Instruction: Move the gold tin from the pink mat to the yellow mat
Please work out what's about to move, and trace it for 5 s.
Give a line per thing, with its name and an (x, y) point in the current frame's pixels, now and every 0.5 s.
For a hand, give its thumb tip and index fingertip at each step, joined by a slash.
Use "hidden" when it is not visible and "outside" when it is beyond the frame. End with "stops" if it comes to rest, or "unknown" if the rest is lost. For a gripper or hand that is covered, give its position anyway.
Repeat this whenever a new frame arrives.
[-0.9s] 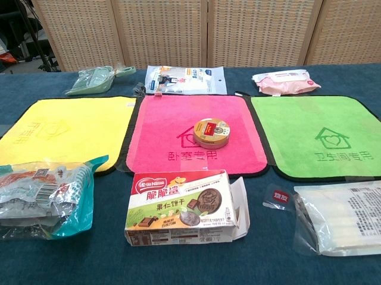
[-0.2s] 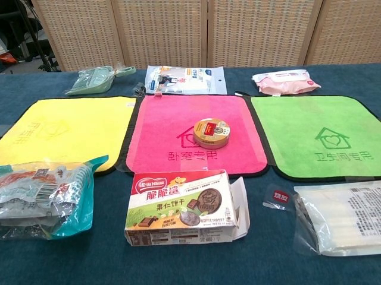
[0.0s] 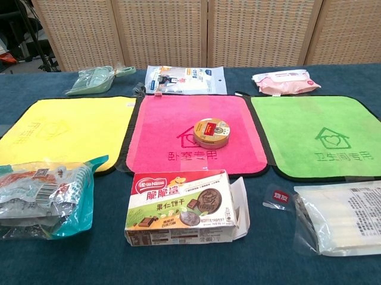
round gold tin: (211, 133) (211, 133) (211, 133) (211, 133) (211, 133) (211, 133) (211, 133) (201, 133) (167, 131) (132, 132) (110, 134)
five-fingered robot hand: outside outside outside (41, 79)/(100, 69) (137, 95)/(179, 94) (195, 120)/(229, 121) (210, 135)/(241, 137) (195, 139)/(225, 143) (159, 136)/(191, 139) (117, 135)/(153, 134) (83, 137)/(123, 139)

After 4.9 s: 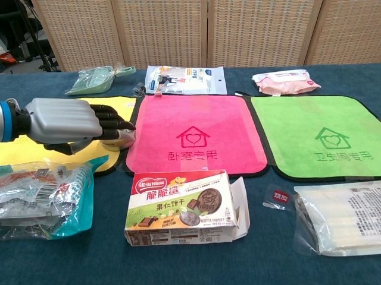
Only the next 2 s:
round gold tin: (117, 135) (81, 128) (74, 129) stops
five-fingered robot hand: (93, 138)/(132, 141) (42, 132)/(91, 128) (0, 122)/(36, 113) outside outside

